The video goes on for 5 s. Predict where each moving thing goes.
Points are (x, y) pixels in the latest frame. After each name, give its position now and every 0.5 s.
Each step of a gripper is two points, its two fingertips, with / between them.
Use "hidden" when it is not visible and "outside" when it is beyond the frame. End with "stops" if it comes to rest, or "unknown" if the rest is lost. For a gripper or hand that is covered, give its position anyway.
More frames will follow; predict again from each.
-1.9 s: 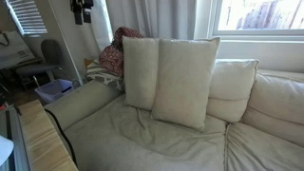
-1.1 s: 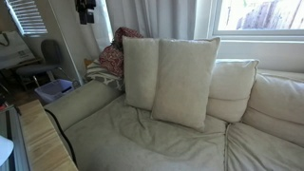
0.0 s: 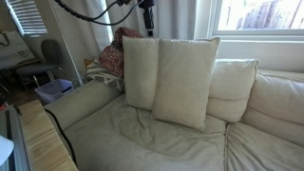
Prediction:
beige pillow: (183, 83) (183, 83) (183, 83) (183, 83) (183, 83) (184, 84) (184, 84) (181, 84) (178, 85) stops
gripper: (151, 36)/(152, 29) (158, 42)/(160, 34) (159, 42)/(161, 34) (164, 43)/(167, 34) (172, 47)/(175, 38) (177, 51)/(179, 43) (179, 50)/(180, 47) (180, 47)/(181, 46) (178, 36)/(178, 35) (172, 25)/(172, 24) (172, 24)/(169, 20)

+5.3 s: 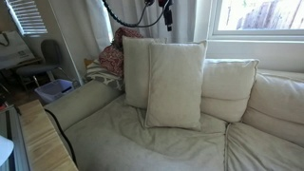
beige pillow: (175, 85) (175, 85) (175, 85) (175, 85) (175, 80) (174, 75) (170, 77) (161, 95) (156, 101) (148, 105) (144, 107)
gripper: (170, 32)/(167, 27) (170, 47)/(167, 41) (173, 51)/(171, 44) (174, 53)/(173, 50) (174, 51)/(174, 50) (178, 35)/(176, 34) (176, 26)/(172, 26) (162, 51)/(159, 51) (159, 54)/(156, 54) (140, 62)/(137, 62) (133, 67)/(129, 66)

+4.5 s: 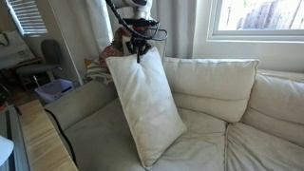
beige pillow: (148, 105) (144, 107) (143, 110) (143, 113) (143, 115) stops
gripper: (139, 63)/(136, 62) (134, 67)/(129, 66) (137, 66)/(122, 65) (131, 59)/(114, 56) (130, 47)/(115, 43) (131, 53)/(119, 49) (126, 56)/(114, 53) (121, 68)/(110, 68) (122, 74)/(113, 74) (129, 78)/(122, 77) (128, 80)/(125, 80)

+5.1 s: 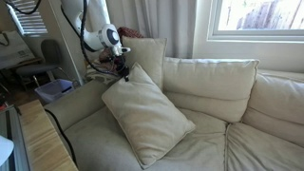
beige pillow: (145, 116) (143, 116) (138, 117) (132, 120) (130, 125) (130, 129) stops
gripper: (128, 81)/(125, 80) (128, 79)/(127, 79) (124, 77)/(123, 78) (116, 80)/(114, 81) (110, 85)/(103, 85) (121, 74)/(106, 74) (124, 65)/(109, 66) (128, 61)/(115, 60) (138, 49)/(127, 46) (140, 47)/(129, 44) (141, 44)/(134, 39)

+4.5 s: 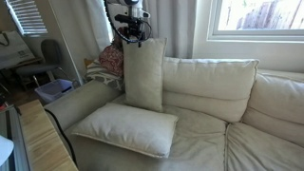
beige pillow: (144, 74) (144, 74) (144, 74) (144, 73) (143, 72) (142, 69) (133, 57) (122, 53) (118, 55) (116, 59) (113, 64)
gripper: (140, 47)/(129, 44) (142, 43)/(134, 39) (149, 44)/(145, 39) (152, 49)/(152, 44) (152, 48)/(153, 46) (148, 42)/(148, 41) (135, 25)/(136, 24) (122, 20)/(123, 19) (122, 20)/(123, 20) (120, 19)/(122, 19) (112, 26)/(115, 26)

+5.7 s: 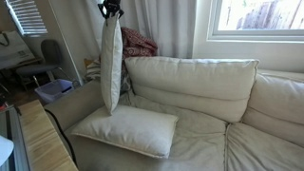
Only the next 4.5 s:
beige pillow: (112, 62) (109, 62) (113, 69) (108, 69) (101, 73) (100, 74) (98, 78) (96, 82) stops
gripper: (108, 26)/(111, 26) (108, 21)/(111, 22) (110, 34)/(113, 36) (100, 23)/(103, 26) (87, 10)/(90, 13) (83, 7)/(88, 12) (86, 6)/(99, 19) (90, 8)/(105, 22) (82, 19)/(96, 30) (86, 40)/(98, 45)

